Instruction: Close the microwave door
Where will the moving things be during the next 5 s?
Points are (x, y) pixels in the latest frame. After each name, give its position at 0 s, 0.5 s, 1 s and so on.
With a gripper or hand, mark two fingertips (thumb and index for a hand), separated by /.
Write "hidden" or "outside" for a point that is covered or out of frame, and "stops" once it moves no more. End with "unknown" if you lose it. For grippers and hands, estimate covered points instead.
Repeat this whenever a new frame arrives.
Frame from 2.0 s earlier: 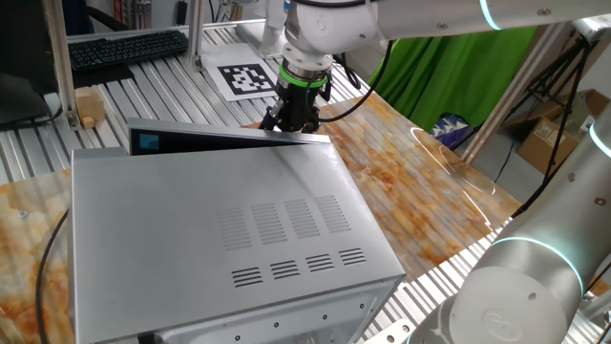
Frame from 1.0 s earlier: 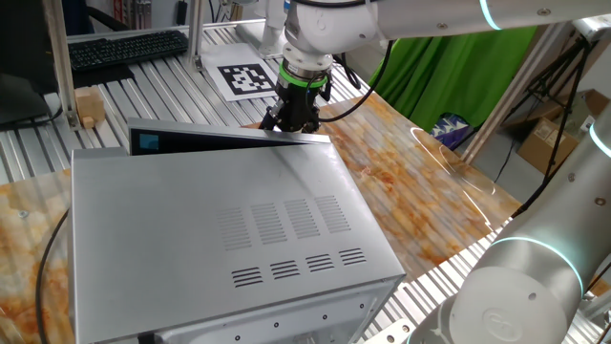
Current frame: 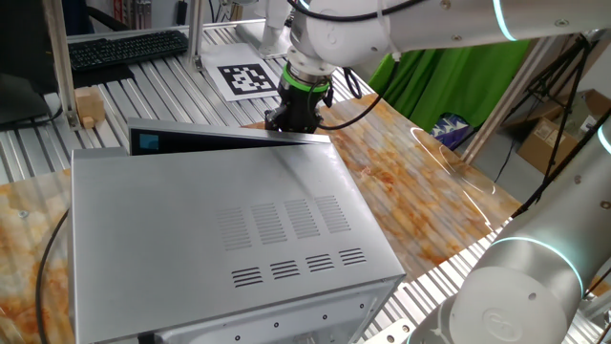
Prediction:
gripper: (272, 153)/(290, 150) (279, 152)/(281, 152) (280, 152)/(280, 152) (275, 149)/(275, 149) (266, 141)/(266, 141) (263, 138)/(263, 138) (263, 138)/(263, 138) (263, 138)/(263, 138) (261, 139)/(261, 139) (243, 138)/(243, 138) (229, 139)/(229, 139)

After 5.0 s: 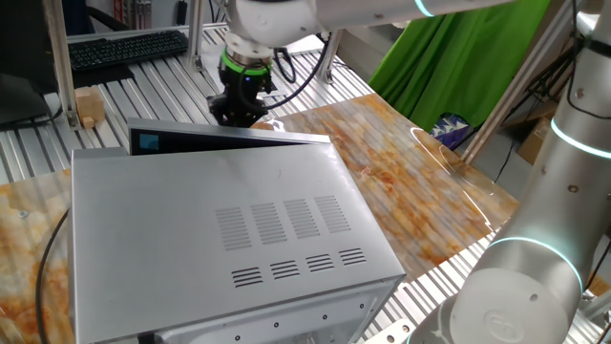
silver microwave door: (221, 172) (221, 172) (221, 172) (221, 172) (221, 173) (221, 178) (221, 181) stops
gripper: (228, 139)/(228, 139) (217, 142)/(217, 142) (213, 144)/(213, 144) (211, 145)/(211, 145) (212, 147)/(212, 147) (218, 154)/(218, 154) (222, 158)/(222, 158) (224, 159)/(224, 159) (226, 159)/(226, 159) (228, 160)/(228, 160) (219, 150)/(219, 150)

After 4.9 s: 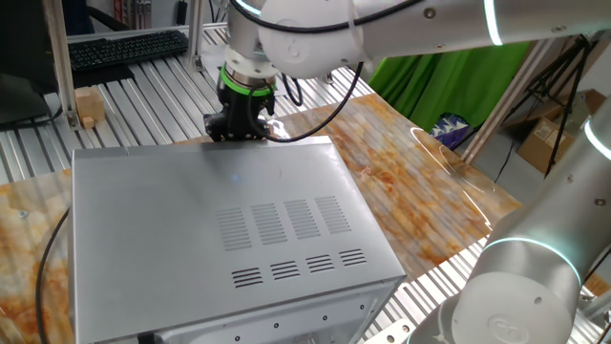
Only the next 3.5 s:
human hand: outside outside outside outside outside (114, 28)/(126, 24) (136, 29)/(151, 25) (150, 30)/(166, 27)
gripper: (225, 158)/(225, 158) (217, 142)/(217, 142) (223, 130)/(223, 130) (249, 122)/(249, 122) (279, 119)/(279, 119) (284, 115)/(287, 114) (280, 115)/(292, 112) (279, 114)/(292, 112)

